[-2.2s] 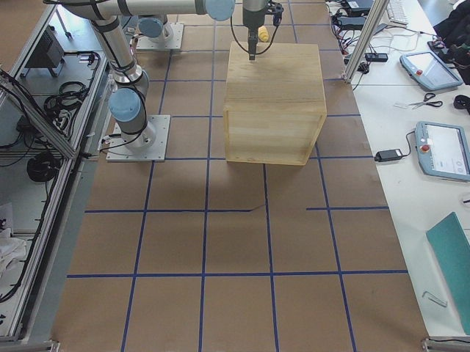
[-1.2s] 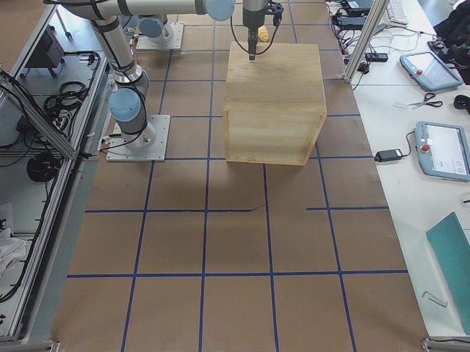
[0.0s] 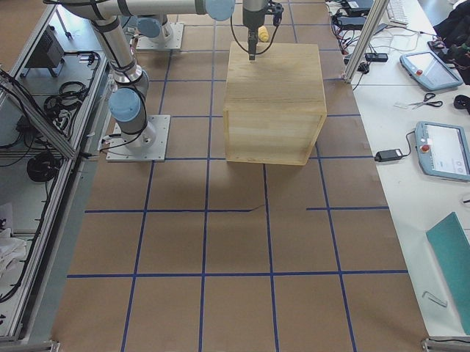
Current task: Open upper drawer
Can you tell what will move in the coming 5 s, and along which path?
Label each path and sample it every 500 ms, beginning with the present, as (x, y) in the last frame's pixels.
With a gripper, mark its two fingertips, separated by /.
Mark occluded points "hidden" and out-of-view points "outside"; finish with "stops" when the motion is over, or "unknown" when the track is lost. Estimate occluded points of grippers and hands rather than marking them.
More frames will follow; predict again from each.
robot's left gripper: outside outside/(263, 4) (264, 13)/(267, 20) (266, 25)/(271, 33) (267, 35)/(272, 43) (266, 42)/(271, 50) (265, 45)/(270, 54) (265, 47)/(270, 55) stops

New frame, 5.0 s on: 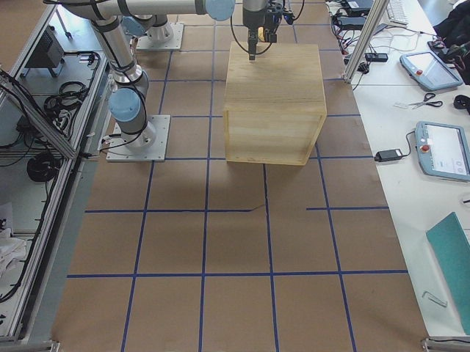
robot's left gripper: (265, 49)/(269, 58) (265, 47)/(269, 57) (265, 46)/(269, 56) (263, 45)/(267, 54) (262, 43)/(266, 53) (263, 41)/(267, 51) (265, 35)/(270, 45) (264, 32)/(269, 42) (265, 27)/(271, 37) (266, 21)/(273, 30) (266, 19)/(273, 28)

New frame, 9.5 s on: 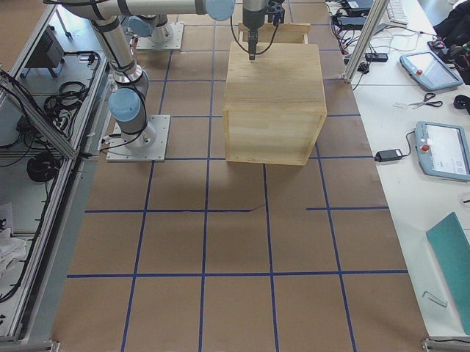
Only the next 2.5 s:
robot's left gripper: (267, 22)/(274, 31) (268, 21)/(274, 30) (268, 11)/(274, 20) outside outside outside

